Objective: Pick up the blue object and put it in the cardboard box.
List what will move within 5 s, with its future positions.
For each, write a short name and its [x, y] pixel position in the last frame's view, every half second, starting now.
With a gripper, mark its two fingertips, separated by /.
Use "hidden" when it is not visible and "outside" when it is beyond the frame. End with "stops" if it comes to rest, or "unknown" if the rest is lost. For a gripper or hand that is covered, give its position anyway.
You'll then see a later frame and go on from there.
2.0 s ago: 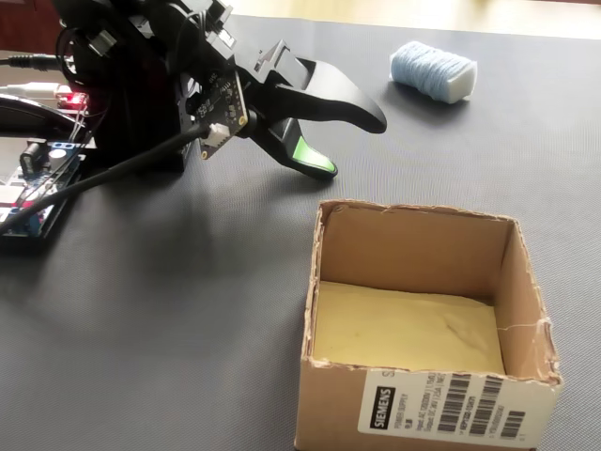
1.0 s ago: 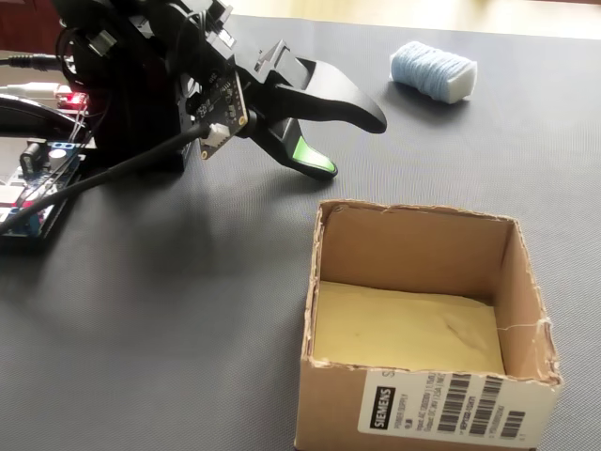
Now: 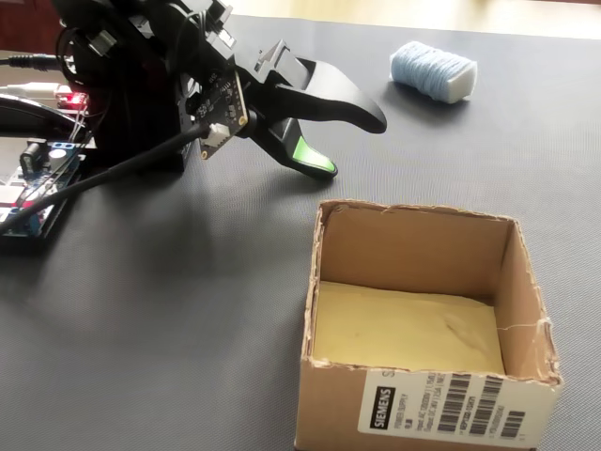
black robot gripper: [334, 173]/[383, 128] [334, 173]/[383, 128] [334, 173]/[383, 128] [334, 173]/[383, 128] [334, 173]/[383, 128] [336, 160]/[384, 113] [332, 143]/[378, 91] [327, 124]/[373, 72] [330, 108]/[378, 57] [368, 101]/[420, 58] [406, 95]/[462, 59]

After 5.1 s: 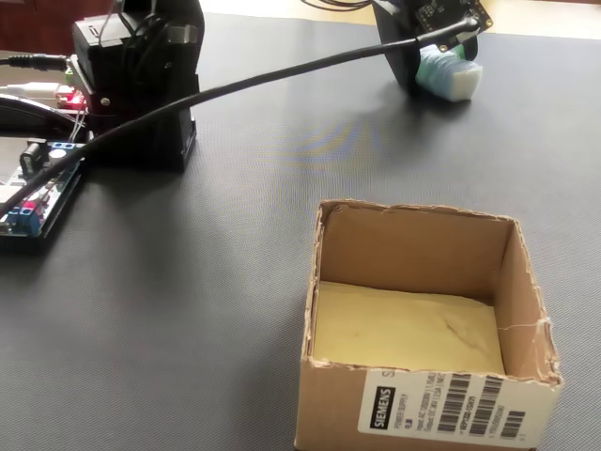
light blue yarn spool: [440, 71] [440, 71] [448, 56] [424, 46] [428, 54] [423, 100] [439, 271] [449, 341] [454, 344] stops
black robot gripper: [413, 94]/[470, 59] [424, 95]/[469, 65] [436, 79]/[479, 49] [415, 74]/[460, 38] [423, 86]/[469, 38] [383, 124]/[447, 95] [397, 209]/[442, 179] [423, 199]/[460, 153] [455, 125]/[495, 55] [429, 121]/[468, 52] [387, 134]/[425, 73]

